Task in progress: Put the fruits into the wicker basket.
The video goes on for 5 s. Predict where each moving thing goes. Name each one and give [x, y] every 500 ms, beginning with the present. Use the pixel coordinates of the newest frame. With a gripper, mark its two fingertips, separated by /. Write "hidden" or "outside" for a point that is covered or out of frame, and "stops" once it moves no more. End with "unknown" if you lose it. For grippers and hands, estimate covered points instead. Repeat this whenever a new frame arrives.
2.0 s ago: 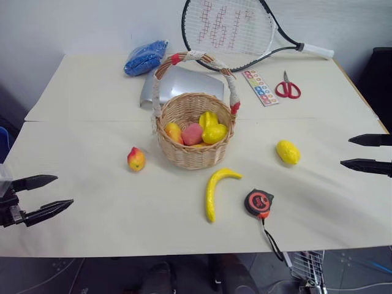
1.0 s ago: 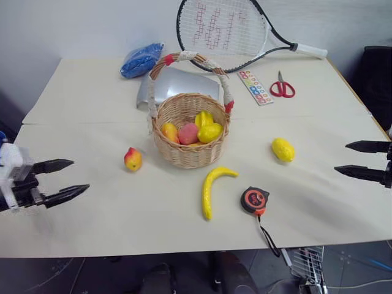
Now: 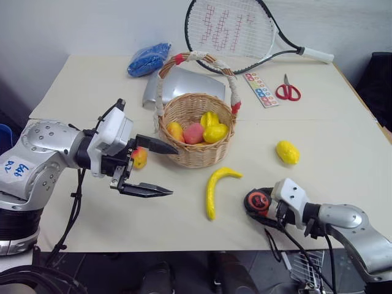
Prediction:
black and orange tape measure: [258, 202] [288, 198] [353, 184] [350, 185] [354, 190] [356, 191] [357, 192] [362, 195] [358, 192] [355, 189] [355, 188]
red and yellow peach: [138, 157] [142, 156] [139, 158] [139, 157] [143, 154] [140, 150] [142, 143] [183, 121] [190, 128] [197, 133] [195, 133]
yellow banana: [217, 186] [219, 186] [217, 186] [218, 186] [221, 187] [223, 187] [223, 187] [226, 187] [223, 186] stops
yellow lemon: [288, 153] [291, 153] [288, 152] [288, 152] [294, 154] [296, 155] [296, 156] [301, 158] [298, 155] [295, 153] [295, 153]
wicker basket: [197, 119] [201, 119] [197, 119] [197, 119] [203, 119] [206, 119] [206, 119] [212, 118] [207, 117] [205, 116] [203, 116]
left gripper: [179, 153]/[174, 193] [186, 146]/[182, 185] [183, 138]/[185, 173] [143, 134]/[162, 152] [134, 146]/[153, 156] [133, 146]/[153, 154] [137, 139]/[154, 149] [184, 117]/[190, 134] [173, 121]/[176, 148] [165, 133]/[162, 170] [179, 132]/[175, 172]
right gripper: [251, 190]/[246, 212] [281, 187]/[275, 204] [352, 164]/[340, 175] [353, 123]/[331, 142] [276, 131]/[272, 166] [255, 141]/[254, 178] [261, 144]/[257, 179] [270, 148]/[261, 180] [278, 153]/[267, 184] [280, 154]/[269, 183] [240, 162]/[233, 183]

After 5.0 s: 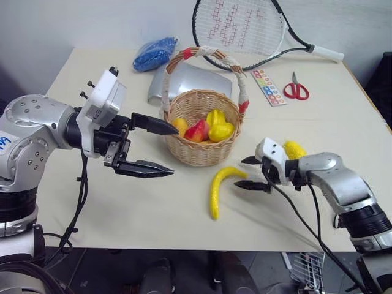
black and orange tape measure: [355, 188] [352, 185] [349, 184] [351, 184] [352, 185] [352, 184] [352, 184] [352, 184] [348, 182] [354, 185] [350, 183]
yellow banana: [221, 186] [224, 169] [230, 150] [191, 100] [191, 110] [193, 115] [193, 115] [192, 115] [189, 116] [194, 115] [189, 117]
yellow lemon: [295, 153] [291, 151] [287, 151] [290, 150] [291, 150] [292, 150] [292, 150] [291, 149] [275, 143] [220, 103] [207, 105]
left gripper: [179, 132]/[175, 172] [175, 131]/[171, 168] [169, 127]/[166, 162] [165, 124]/[166, 160] [164, 118]/[167, 154] [173, 117]/[175, 151] [181, 116]/[182, 151] [181, 113]/[183, 149] [174, 112]/[178, 147] [169, 108]/[175, 143] [168, 106]/[174, 141]
right gripper: [240, 162]/[233, 183] [246, 153]/[241, 167] [256, 140]/[252, 145] [217, 99]/[215, 106] [220, 97]/[201, 105] [316, 132]/[293, 143] [314, 141]/[292, 151] [294, 140]/[274, 149] [275, 137]/[257, 145] [223, 97]/[204, 106] [237, 102]/[214, 116]

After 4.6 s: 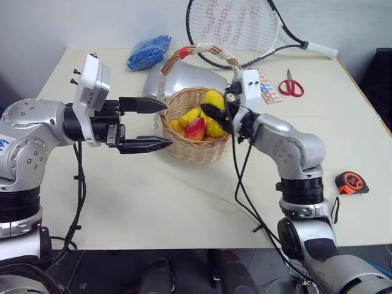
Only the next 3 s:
red and yellow peach: [196, 130] [195, 130] [194, 130] [195, 130] [190, 116] [242, 122] [286, 133]
yellow banana: [191, 116] [189, 117] [188, 118] [189, 118] [184, 103] [238, 107] [285, 118]
yellow lemon: [215, 102] [205, 106] [198, 109] [199, 109] [204, 102] [257, 106] [304, 120]
wicker basket: [200, 114] [199, 114] [198, 114] [199, 114] [202, 102] [257, 106] [304, 121]
left gripper: [168, 107]/[173, 142] [167, 105]/[174, 140] [168, 103]/[175, 138] [172, 100]/[179, 135] [172, 100]/[181, 135] [174, 100]/[180, 134] [174, 103]/[177, 135]
right gripper: [223, 92]/[200, 105] [241, 105]/[218, 118] [252, 112]/[231, 123] [236, 94]/[219, 96] [239, 91]/[232, 93] [307, 109]/[301, 115] [368, 143]/[361, 154]

